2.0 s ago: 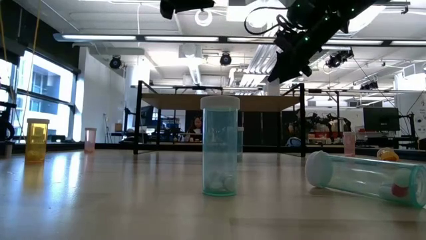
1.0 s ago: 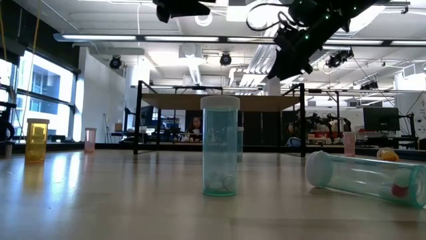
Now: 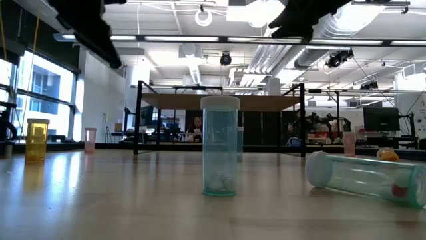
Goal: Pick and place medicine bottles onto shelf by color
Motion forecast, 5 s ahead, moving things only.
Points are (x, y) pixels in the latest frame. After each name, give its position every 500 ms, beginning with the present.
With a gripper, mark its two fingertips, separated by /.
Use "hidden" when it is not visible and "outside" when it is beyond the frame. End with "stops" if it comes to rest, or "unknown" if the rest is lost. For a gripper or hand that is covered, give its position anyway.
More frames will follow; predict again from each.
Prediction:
amber pill bottle with white cap: (37, 141) (37, 141) (37, 141) (37, 141) (37, 141) (37, 141) (37, 141) (54, 127) (72, 114) (90, 100) (147, 62)
robot's left gripper: (119, 67)/(115, 59) (66, 88)/(65, 83) (35, 94)/(43, 90) (35, 103)/(47, 99) (33, 118)/(45, 118) (35, 123)/(48, 124) (33, 128)/(43, 130) (35, 130)/(41, 132) (41, 125)/(46, 126) (89, 92)/(92, 91) (150, 56)/(153, 54)
robot's right gripper: (268, 29)/(270, 37) (268, 27)/(270, 36) (268, 27)/(270, 35) (268, 27)/(270, 35) (268, 27)/(270, 36) (268, 27)/(270, 36) (268, 27)/(270, 36) (268, 27)/(270, 36) (268, 27)/(270, 36) (267, 30)/(269, 38) (263, 44)/(266, 51)

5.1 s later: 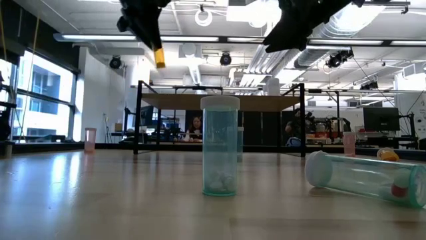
amber pill bottle with white cap: (158, 55) (159, 42) (166, 64) (170, 82) (171, 90) stops
robot's left gripper: (156, 51)/(159, 49) (156, 39)/(161, 37) (164, 63)/(168, 62) (167, 78)/(171, 77) (169, 86)/(172, 85) (168, 89)/(172, 88) (168, 89)/(174, 88) (177, 72)/(183, 70) (183, 57)/(187, 52) (192, 65)/(195, 59) (191, 60)/(192, 52)
robot's right gripper: (263, 46)/(265, 53) (263, 46)/(265, 53) (263, 46)/(265, 53) (263, 47)/(266, 54) (263, 47)/(266, 54) (263, 47)/(266, 54) (263, 47)/(266, 54) (263, 47)/(266, 55) (265, 50)/(268, 57) (270, 53)/(272, 60) (271, 53)/(272, 60)

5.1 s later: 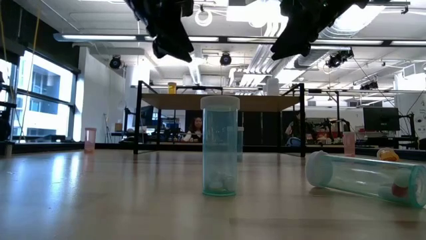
teal pill bottle with white cap: (236, 145) (236, 145) (236, 145) (236, 145) (236, 145) (236, 145) (236, 145) (236, 145) (236, 145) (234, 118) (235, 72)
robot's left gripper: (190, 61)/(191, 52) (179, 82)/(179, 72) (181, 87)/(180, 76) (181, 88)/(181, 78) stops
robot's right gripper: (271, 53)/(272, 60) (277, 50)/(276, 59) (284, 43)/(279, 51) (264, 53)/(260, 61) (245, 83)/(242, 87) (236, 106)/(234, 108) (234, 118)/(235, 119) (235, 134)/(236, 134) (234, 133)/(235, 134) (232, 115)/(233, 117) (236, 56)/(238, 60)

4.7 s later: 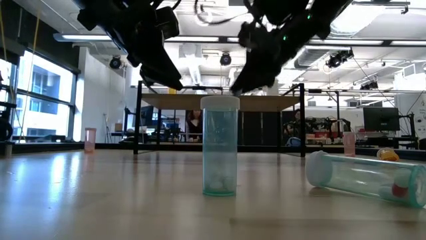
teal pill bottle with white cap: (233, 105) (237, 51) (252, 51) (247, 71) (245, 87) (245, 92) stops
robot's right gripper: (232, 91)/(234, 94) (237, 41)/(239, 45) (251, 43)/(254, 45) (241, 63)/(243, 65) (244, 82)/(247, 84) (243, 86)/(246, 88) (242, 87)/(245, 89) (239, 85)/(243, 87) (241, 71)/(244, 74) (258, 54)/(261, 58) (293, 44)/(296, 50)

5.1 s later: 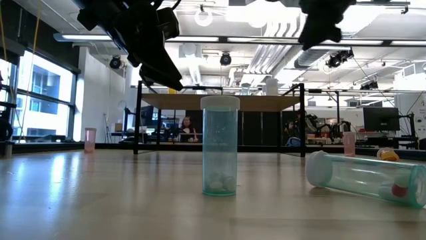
robot's left gripper: (181, 88)/(180, 80) (181, 88)/(180, 80) (180, 92)/(180, 84) (179, 93)/(178, 85) (179, 93)/(178, 85) (179, 93)/(178, 85) (177, 95)/(175, 88) (177, 95)/(175, 88) (177, 95)/(175, 88) (173, 97)/(172, 91) (173, 97)/(172, 91)
robot's right gripper: (299, 44)/(303, 51) (325, 69)/(332, 76) (328, 82)/(336, 85) (338, 91)/(346, 92) (346, 95)/(355, 97) (348, 96)/(358, 98) (345, 95)/(361, 99) (341, 109)/(356, 112) (341, 123)/(357, 124) (339, 134)/(355, 135) (340, 136)/(356, 137)

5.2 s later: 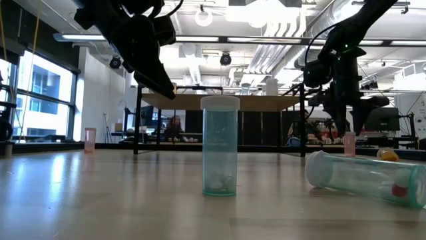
pink pill bottle with white cap: (349, 145) (351, 145) (356, 144) (354, 134) (346, 106) (337, 75) (322, 54) (292, 45) (258, 47) (234, 47) (210, 47)
robot's left gripper: (173, 97)/(172, 91) (173, 97)/(172, 91) (172, 99)/(170, 92) (171, 98)/(169, 91) (171, 98)/(169, 91) (173, 98)/(171, 91) (191, 80)/(191, 74) (201, 68)/(200, 61) (201, 67)/(201, 60) (203, 65)/(203, 57) (203, 65)/(203, 56)
robot's right gripper: (342, 136)/(355, 137) (344, 136)/(353, 136) (348, 136)/(357, 136) (349, 129)/(357, 130) (345, 99)/(353, 99) (335, 65)/(342, 66) (324, 46)/(330, 50) (293, 33)/(298, 39) (258, 46)/(262, 53) (228, 46)/(231, 55) (213, 38)/(216, 48)

